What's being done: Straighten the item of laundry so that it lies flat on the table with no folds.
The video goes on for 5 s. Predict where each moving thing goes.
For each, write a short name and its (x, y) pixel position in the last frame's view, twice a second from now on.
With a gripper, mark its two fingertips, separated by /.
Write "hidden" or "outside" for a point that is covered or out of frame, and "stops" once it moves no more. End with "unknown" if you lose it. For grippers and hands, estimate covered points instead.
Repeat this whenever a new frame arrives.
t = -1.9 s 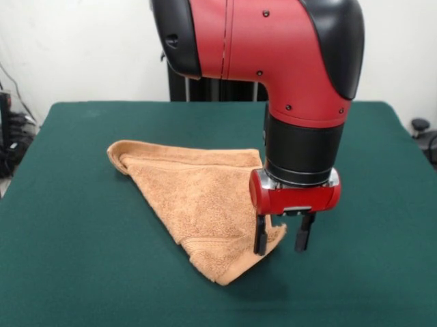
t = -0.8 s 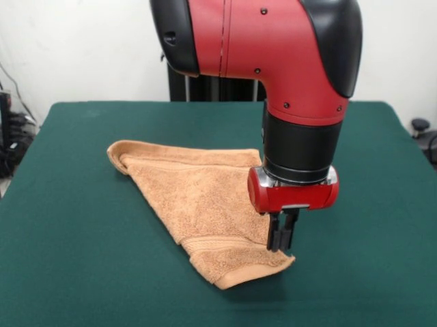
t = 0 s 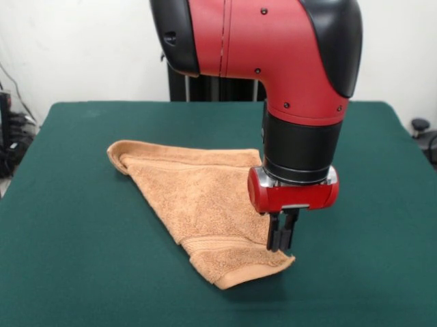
gripper: (284, 251)/(284, 251) (284, 251)/(284, 251) (284, 251)/(284, 251) (284, 251)/(284, 251) (284, 251)/(284, 251) (299, 251)/(269, 253) (299, 249)/(269, 251) (302, 250)/(273, 252) (307, 254)/(278, 257) (306, 266)/(278, 268) (304, 272)/(276, 275)

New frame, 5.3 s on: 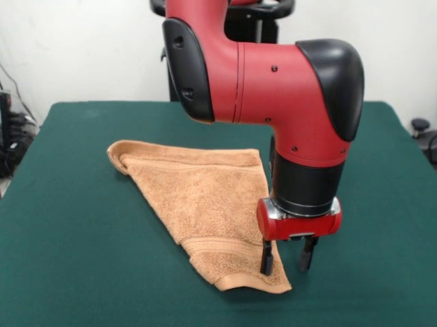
gripper: (304, 272)/(276, 275) (304, 272)/(276, 275) (304, 272)/(276, 275) (304, 271)/(276, 274) (307, 267)/(277, 270) (310, 264)/(279, 266) (309, 264)/(278, 266) (308, 265)/(277, 267) stops

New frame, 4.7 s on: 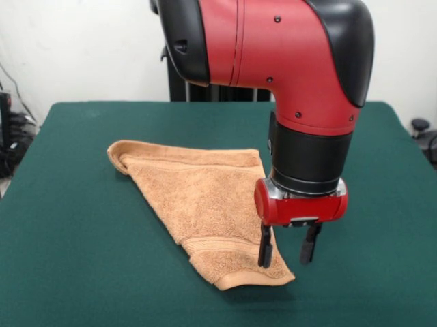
gripper: (306, 265)/(276, 267) (305, 265)/(275, 267) (304, 266)/(274, 268) (301, 269)/(272, 271) (291, 270)/(281, 270) (282, 269)/(282, 269) (277, 268)/(277, 268) (276, 268)/(276, 268) (276, 268)/(276, 268) (276, 268)/(276, 268) (281, 268)/(271, 269)

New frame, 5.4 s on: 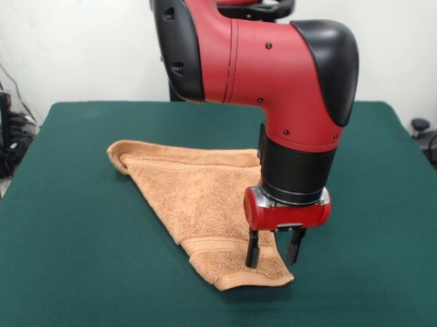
gripper: (290, 266)/(262, 268) (290, 266)/(262, 268) (290, 266)/(262, 268) (289, 265)/(261, 267) (289, 267)/(261, 269) (279, 268)/(274, 268) (277, 269)/(277, 269) stops

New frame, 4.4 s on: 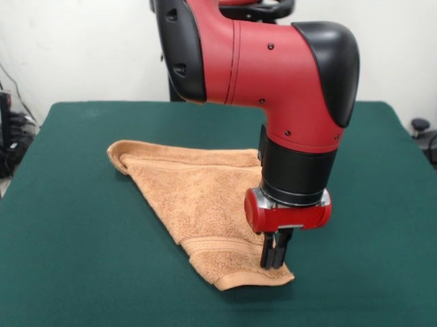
gripper: (277, 269)/(277, 269) (277, 268)/(277, 268) (293, 267)/(265, 270) (293, 264)/(266, 266) (293, 267)/(266, 269) (293, 269)/(266, 271) (292, 273)/(265, 275) (292, 275)/(265, 277) (283, 276)/(276, 276) (279, 276)/(279, 276) (279, 276)/(279, 276)

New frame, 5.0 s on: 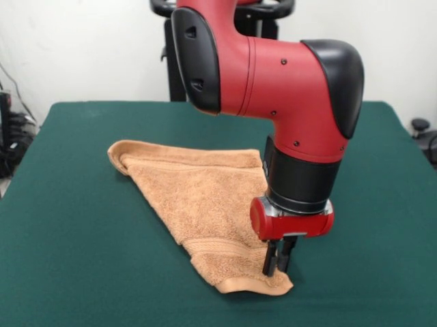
orange towel: (213, 206) (213, 206) (213, 205) (212, 203) (210, 198) (210, 194) (213, 194) (214, 195) (214, 195) (219, 189) (236, 180)
gripper: (279, 276)/(279, 276) (279, 276)/(279, 276) (279, 276)/(279, 276) (278, 258)/(278, 258) (277, 208)/(277, 208) (274, 165)/(274, 165) (273, 157)/(273, 157) (273, 157)/(273, 157) (273, 158)/(273, 158) (280, 144)/(280, 144) (307, 116)/(307, 116)

